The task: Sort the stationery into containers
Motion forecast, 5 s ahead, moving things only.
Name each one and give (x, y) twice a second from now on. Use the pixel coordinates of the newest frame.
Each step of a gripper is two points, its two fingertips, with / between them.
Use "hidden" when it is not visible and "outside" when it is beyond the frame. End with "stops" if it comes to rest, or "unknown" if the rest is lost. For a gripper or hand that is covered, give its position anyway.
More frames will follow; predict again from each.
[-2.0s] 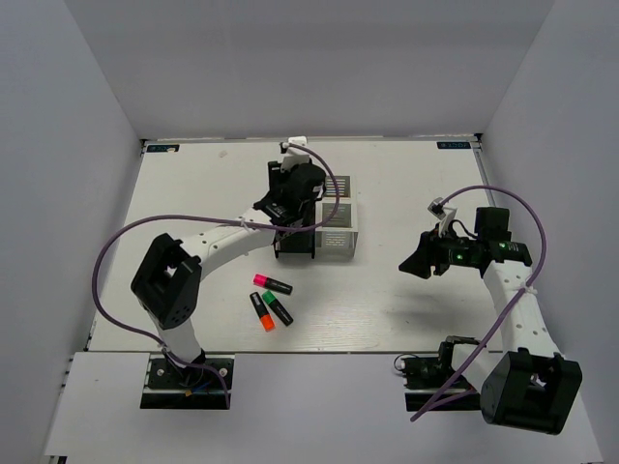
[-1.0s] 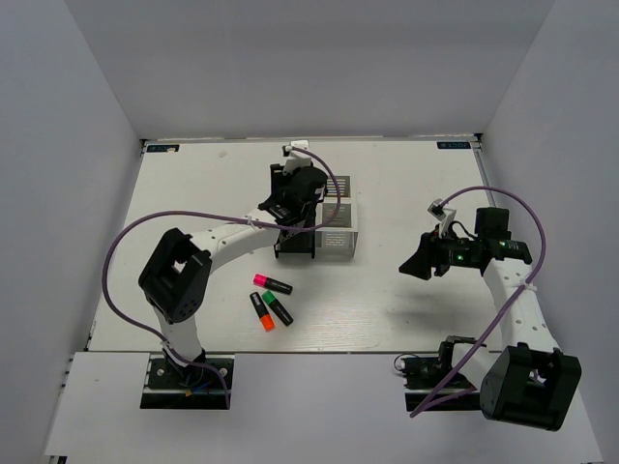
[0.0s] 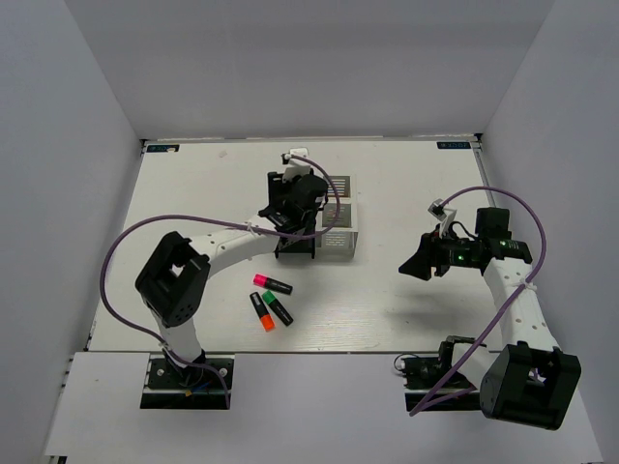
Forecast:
pink-capped black highlighter: (273, 284) (273, 284) (273, 284) (273, 284) (273, 284) (273, 284) (274, 285) (284, 268) (317, 224) (349, 206) hidden
robot's left gripper: (274, 188)/(296, 185) (280, 187)/(296, 185) (228, 278)/(258, 266) (245, 300)/(264, 283) (248, 289)/(258, 277) (253, 284)/(263, 270) (256, 281)/(263, 272) (259, 270)/(264, 263) (316, 198)/(325, 196) (349, 187)/(358, 190) (345, 180)/(354, 184)
robot's right gripper: (399, 268)/(409, 261) (400, 269)/(410, 261) (388, 284)/(392, 268) (369, 262)/(372, 257) (360, 278)/(360, 276) (362, 284)/(363, 281) (363, 286)/(364, 281) (368, 295)/(372, 275) (386, 274)/(387, 273) (393, 268)/(393, 268) (389, 272)/(397, 263)

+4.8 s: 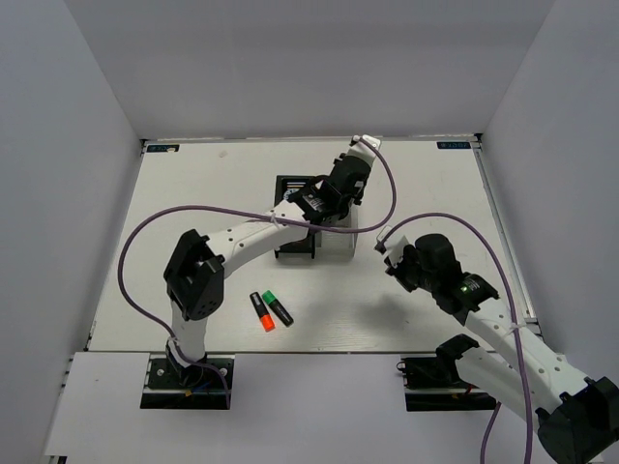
green-capped black highlighter: (278, 308) (278, 308) (278, 308) (277, 308) (277, 305) (280, 303) (284, 302) hidden hidden (333, 201) (335, 215)
robot's left gripper: (347, 178)/(356, 181) (334, 184)/(358, 194) (292, 201)/(310, 204) (177, 285)/(212, 278) (164, 296)/(198, 285) (164, 296)/(198, 285) (164, 297)/(197, 285) (168, 296)/(201, 285) (175, 295)/(209, 287) (177, 295)/(212, 288) (219, 289)/(222, 288)
robot's right gripper: (393, 268)/(393, 268) (385, 277)/(399, 260) (359, 279)/(362, 271) (284, 302)/(291, 288) (271, 302)/(281, 289) (269, 302)/(277, 293) (278, 296)/(282, 289) (317, 200)/(324, 194) (341, 185)/(348, 181) (326, 199)/(333, 195) (319, 202)/(336, 190)

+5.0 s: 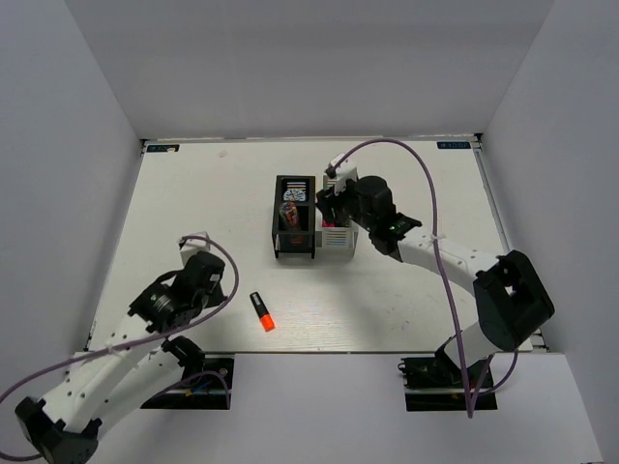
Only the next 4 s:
robot's left gripper: (217, 289)/(218, 289) (245, 291)/(268, 282) (251, 303)/(271, 295) (257, 308)/(268, 303) (260, 305)/(270, 303) (325, 226)/(336, 228) (335, 186)/(345, 188) (333, 193)/(343, 193) (326, 200)/(354, 201)
robot's right gripper: (318, 203)/(336, 189) (347, 213)/(354, 209) (371, 245)/(377, 241) (375, 248)/(381, 245) (368, 252)/(394, 240) (381, 254)/(382, 254) (382, 255)/(383, 254) (383, 255)/(385, 253) (377, 260)/(392, 248)

